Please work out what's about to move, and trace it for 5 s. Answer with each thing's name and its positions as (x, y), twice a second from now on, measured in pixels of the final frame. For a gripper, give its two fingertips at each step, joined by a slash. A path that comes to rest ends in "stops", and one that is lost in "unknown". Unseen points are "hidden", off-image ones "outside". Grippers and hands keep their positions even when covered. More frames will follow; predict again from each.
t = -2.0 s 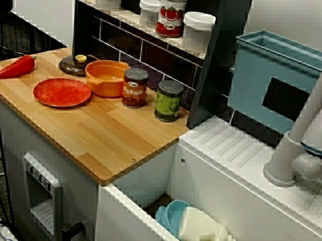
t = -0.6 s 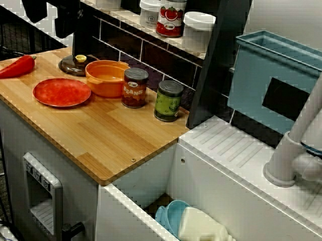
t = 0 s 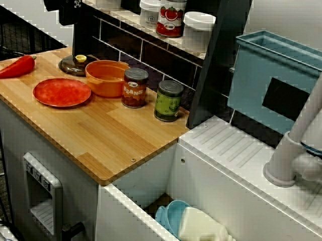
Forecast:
black robot gripper: (67, 24)/(52, 11) (66, 32)/(61, 15) (66, 43)/(70, 23) (73, 57)/(81, 34) (91, 62)/(97, 39) (94, 68)/(103, 45) (97, 78)/(107, 54) (100, 87)/(111, 62) (100, 92)/(111, 66) (101, 93)/(111, 70) (100, 91)/(106, 78)

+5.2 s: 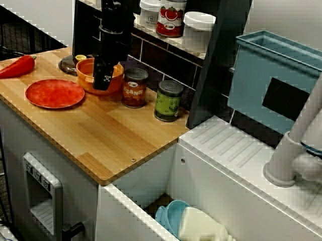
orange pot: (100, 76) (97, 61) (95, 48) (92, 36) (90, 24) (92, 21) (111, 51) (110, 74) (109, 86) (107, 74) (106, 57)
black robot gripper: (100, 90)/(104, 82) (98, 69)/(100, 63) (94, 52)/(96, 47) (89, 39)/(91, 34) (85, 26)/(87, 21) (84, 23)/(86, 18) (100, 58)/(103, 52) (99, 85)/(102, 78) (97, 99)/(101, 91) (95, 86)/(98, 78) (94, 68)/(97, 61)

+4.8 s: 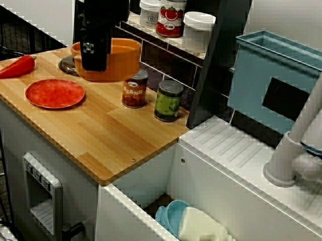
orange pot: (107, 59) (106, 55) (108, 54) (115, 85) (111, 92) (107, 93) (103, 89) (99, 84) (99, 51) (100, 10) hidden
black robot gripper: (94, 70)/(97, 63) (94, 66)/(97, 59) (97, 67)/(100, 60) (105, 101)/(108, 92) (101, 108)/(105, 99) (97, 109)/(101, 100) (93, 104)/(97, 95) (89, 98)/(92, 90) (88, 59)/(91, 52) (87, 11)/(90, 7) outside

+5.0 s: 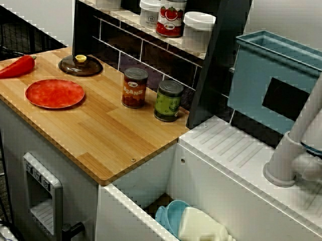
orange pot: hidden hidden hidden hidden hidden hidden (77, 10) (78, 47) (82, 73) (88, 90) (87, 95)
black robot gripper: outside outside outside outside outside outside (72, 13)/(73, 8) (74, 57)/(76, 50) (76, 89)/(78, 82) (77, 110)/(81, 101) (70, 118)/(75, 108)

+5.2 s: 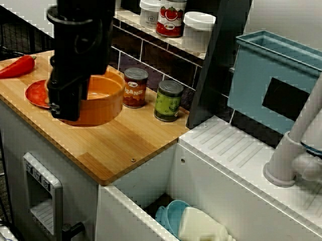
orange pot: (86, 96) (71, 80) (59, 27) (47, 1) hidden (87, 0) (117, 18) (137, 34) (142, 44) (145, 50) (149, 53)
black robot gripper: (66, 119)/(72, 109) (41, 103)/(50, 94) (23, 41)/(34, 34) outside outside outside (117, 26)/(120, 22) (121, 33)/(124, 29) (126, 43)/(130, 38) (132, 50)/(135, 45) (139, 56)/(142, 50)

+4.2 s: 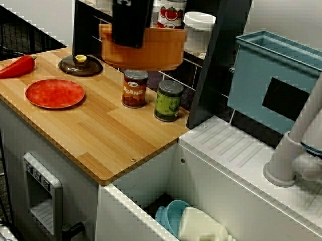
orange pot: (143, 47) (147, 51) (150, 55) (154, 59) (145, 57) (134, 53) (122, 49) (106, 44) (88, 34) (64, 20) (55, 13)
black robot gripper: (127, 46)/(131, 41) (135, 52)/(138, 47) (142, 58)/(145, 53) (150, 65)/(152, 59) (144, 62)/(145, 56) (134, 57)/(135, 52) (125, 53)/(124, 47) (111, 46)/(110, 41) (92, 33)/(91, 29) (69, 19)/(68, 14) (60, 11)/(59, 7)

